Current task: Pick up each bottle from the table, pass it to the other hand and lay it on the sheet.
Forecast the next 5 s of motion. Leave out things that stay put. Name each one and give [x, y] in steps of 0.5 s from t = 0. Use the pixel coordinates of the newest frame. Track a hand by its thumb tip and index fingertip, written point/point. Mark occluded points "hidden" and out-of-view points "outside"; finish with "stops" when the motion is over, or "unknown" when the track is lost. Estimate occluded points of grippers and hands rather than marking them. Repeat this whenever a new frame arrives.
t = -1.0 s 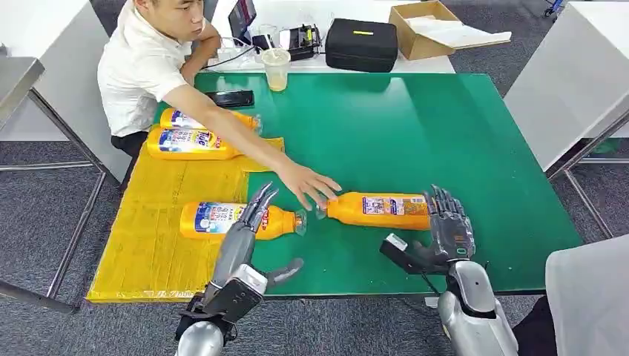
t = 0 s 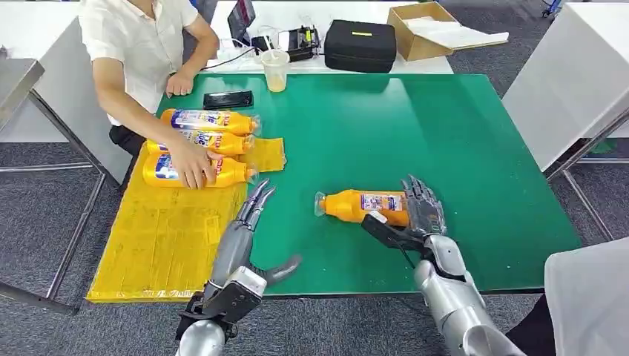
orange detergent bottle: [374, 207] [372, 199] [377, 203] [356, 207] [313, 210] [280, 221] [272, 225] [271, 226] [269, 231] [246, 229] [235, 225]
clear plastic drink cup: [276, 71] [276, 71] [276, 71] [258, 50] [227, 17] [223, 11] [224, 12] [225, 13] [230, 17] [255, 37] [266, 51]
left robot hand: [299, 258]/[268, 179] [302, 257]/[271, 177] [304, 255]/[273, 179] [305, 258]/[274, 192] [306, 262]/[277, 211] [292, 242]/[262, 192] [287, 234]/[262, 190] [285, 231]/[266, 196] [286, 237]/[271, 200] [272, 240]/[255, 200] [264, 240]/[246, 199]
right robot hand: [388, 228]/[404, 181] [391, 225]/[400, 189] [390, 237]/[399, 201] [369, 245]/[377, 205] [333, 248]/[338, 203] [303, 261]/[306, 214] [296, 265]/[299, 218] [294, 265]/[298, 218] [302, 270]/[313, 206] [337, 247]/[356, 187] [330, 240]/[350, 180]
seated person's left hand (as seen in image): [223, 156]/[213, 182] [236, 88]/[246, 103] [259, 68]/[277, 80] [251, 48]/[268, 53] [223, 18]/[238, 11] [214, 14]/[229, 2] [213, 14]/[228, 2] [213, 14]/[227, 1] [219, 19]/[233, 8] [245, 38]/[264, 37] [222, 30]/[238, 28]
human hand with red bead bracelet: outside outside outside outside outside outside outside outside outside [617, 94]/[593, 114] [583, 103]/[562, 122]

